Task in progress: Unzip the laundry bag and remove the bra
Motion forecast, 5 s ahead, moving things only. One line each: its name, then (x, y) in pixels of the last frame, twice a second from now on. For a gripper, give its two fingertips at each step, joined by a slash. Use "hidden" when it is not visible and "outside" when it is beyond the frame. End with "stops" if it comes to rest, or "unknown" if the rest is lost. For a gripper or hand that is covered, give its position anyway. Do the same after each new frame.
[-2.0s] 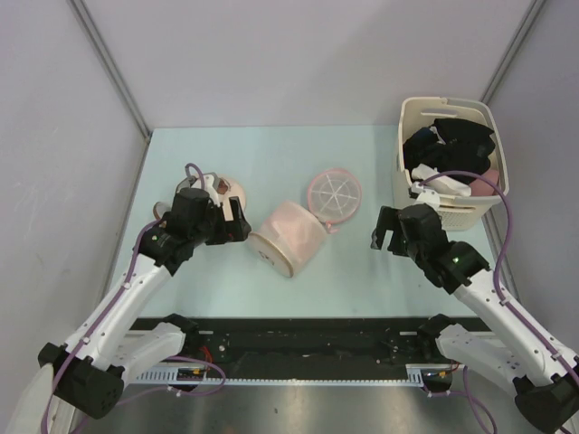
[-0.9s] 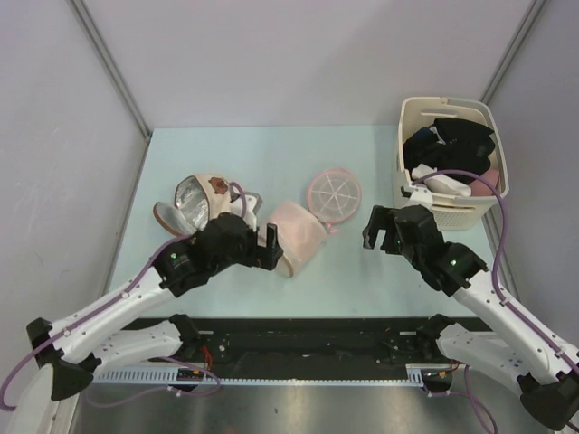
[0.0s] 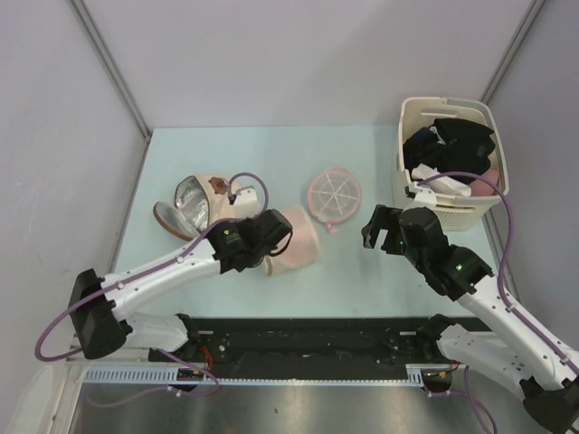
white mesh laundry bag: (289, 241) (260, 222) (304, 256) (306, 257) (310, 259) (312, 259) (307, 261) (286, 289) (285, 301) (285, 302) (271, 247)
robot's left gripper: (262, 238)/(262, 238) (237, 210)/(237, 210) (276, 225)/(309, 237) (228, 215)/(262, 215) (218, 237)/(250, 234) (222, 235)/(253, 232) (225, 243)/(255, 240) (211, 235)/(242, 230) (228, 242)/(257, 240) (254, 276)/(276, 273) (271, 258)/(271, 258)
robot's right gripper: (364, 230)/(396, 233) (362, 232)/(393, 235) (363, 233)/(394, 236) (329, 249)/(359, 247) (289, 258)/(310, 248) (291, 262)/(313, 247) (297, 256)/(297, 256) (281, 267)/(281, 267) (308, 247)/(324, 229) (314, 255)/(341, 240) (313, 250)/(341, 239)

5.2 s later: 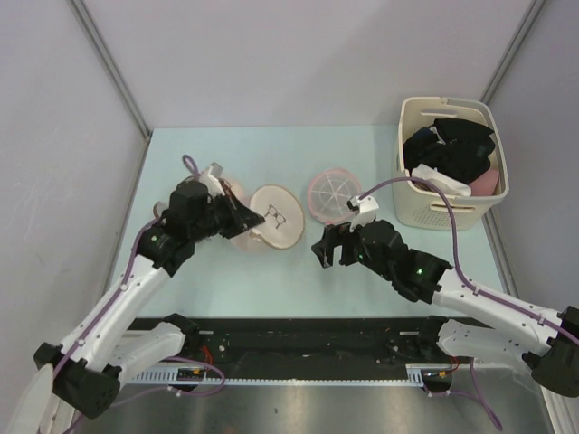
white mesh laundry bag: (264, 218) (250, 236) (246, 236) (248, 236) (252, 236) (240, 249) (242, 250) (242, 245) (242, 235) stops
robot's left gripper: (263, 218)/(263, 218) (227, 242)/(246, 223) (222, 225)/(247, 220) (248, 242)/(252, 242) (240, 234)/(249, 221) (232, 253)/(247, 232) (232, 239)/(250, 218) (243, 235)/(250, 226) (240, 223)/(240, 223) stops
robot's right gripper: (313, 247)/(341, 237) (313, 247)/(342, 240) (300, 262)/(328, 256) (301, 260)/(330, 255) (325, 239)/(355, 240) (322, 246)/(351, 246) (319, 248)/(348, 248) (320, 251)/(349, 249) (295, 261)/(322, 252) (264, 252)/(281, 248) (250, 249)/(265, 247)

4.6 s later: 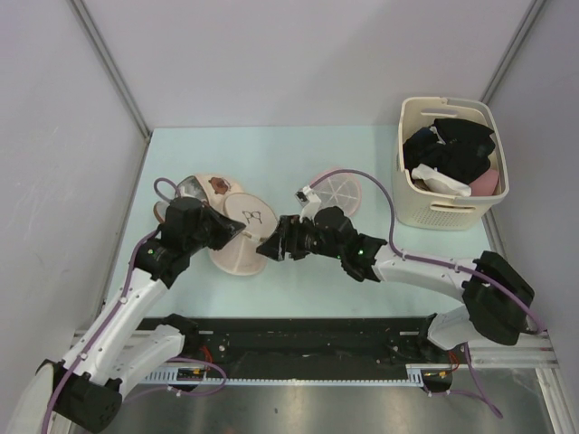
white mesh laundry bag: (242, 233) (241, 235) (241, 237) (249, 232) (259, 244) (260, 252) (258, 255) (261, 253) (271, 236) (287, 233) (297, 239)
robot's left gripper: (243, 225)/(243, 225) (241, 227)/(241, 227) (241, 228)/(241, 228) (245, 218)/(245, 218) (247, 220)/(266, 208) (231, 223)/(254, 211) (248, 254)/(268, 237) (261, 252)/(282, 234) (275, 229)/(275, 229) (282, 223)/(282, 223) (281, 220)/(302, 209)
robot's right gripper: (257, 250)/(274, 246) (251, 250)/(262, 248) (259, 247)/(259, 247) (288, 238)/(288, 238) (287, 254)/(287, 254) (287, 254)/(287, 254) (288, 253)/(288, 253) (291, 255)/(291, 255) (300, 246)/(300, 246) (329, 235)/(329, 235) (324, 264)/(324, 264)

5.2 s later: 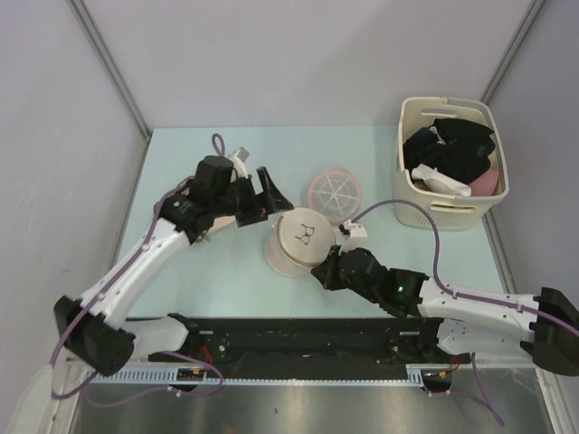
white mesh laundry bag: (299, 241) (298, 241) (299, 241) (295, 235) (293, 242) (291, 243) (293, 240) (291, 230) (290, 231) (291, 232) (291, 238)
robot's left gripper: (268, 216)/(292, 206) (261, 257)/(284, 245) (292, 250)/(293, 250) (282, 226)/(282, 226) (258, 228)/(284, 222) (260, 273)/(280, 259) (285, 253)/(285, 253) (277, 231)/(277, 231) (276, 234)/(276, 234) (276, 236)/(282, 234) (257, 232)/(280, 226)
robot's right gripper: (314, 270)/(314, 270) (307, 263)/(307, 263) (310, 267)/(310, 267) (334, 245)/(334, 245) (309, 274)/(309, 274) (303, 265)/(303, 265) (305, 268)/(305, 268) (331, 240)/(331, 240) (329, 242)/(339, 241) (323, 239)/(346, 233) (295, 248)/(322, 239)

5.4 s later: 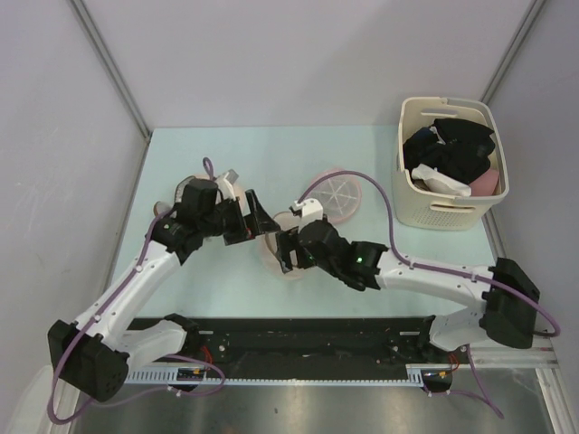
white mesh laundry bag: (291, 243) (293, 245) (293, 242) (299, 238) (303, 239) (306, 242) (307, 242) (303, 241) (302, 242) (303, 248) (302, 250)
robot's left gripper: (256, 235)/(279, 227) (252, 247)/(272, 235) (253, 246)/(273, 234) (255, 237)/(275, 228) (264, 240)/(286, 235) (268, 243)/(285, 240) (274, 253)/(278, 252) (274, 250)/(274, 250) (272, 251)/(272, 251) (273, 239)/(273, 239) (275, 242)/(275, 242)
robot's right gripper: (278, 254)/(305, 242) (288, 257)/(301, 251) (298, 240)/(298, 240) (319, 218)/(319, 218) (353, 218)/(369, 225) (317, 222)/(335, 222) (292, 253)/(311, 251) (298, 247)/(298, 247) (303, 221)/(303, 221) (290, 243)/(309, 238) (285, 252)/(301, 247)

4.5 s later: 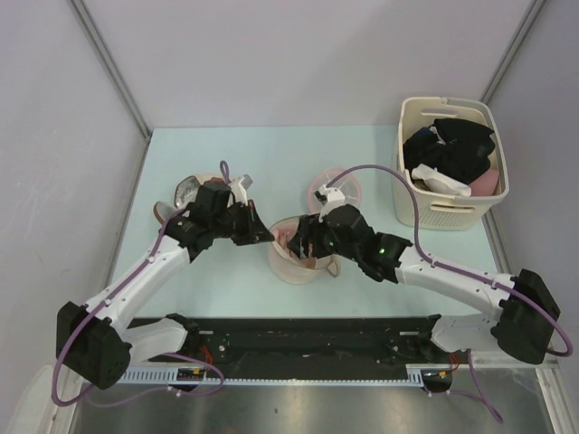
pink satin bra: (296, 247) (296, 248) (295, 247) (293, 245) (347, 187) (448, 124) (460, 140) (460, 153) stops
robot's left gripper: (274, 238)/(274, 238) (275, 243)/(275, 243) (275, 244)/(275, 244) (275, 247)/(275, 247) (274, 253)/(274, 253) stops
robot's right gripper: (288, 245)/(307, 239) (285, 254)/(304, 248) (296, 249)/(296, 249) (291, 222)/(291, 222) (349, 156)/(349, 156) (470, 83)/(470, 83) (467, 98)/(467, 98) (424, 118)/(437, 125) (439, 78)/(466, 90) (304, 208)/(326, 200) (284, 250)/(292, 247)

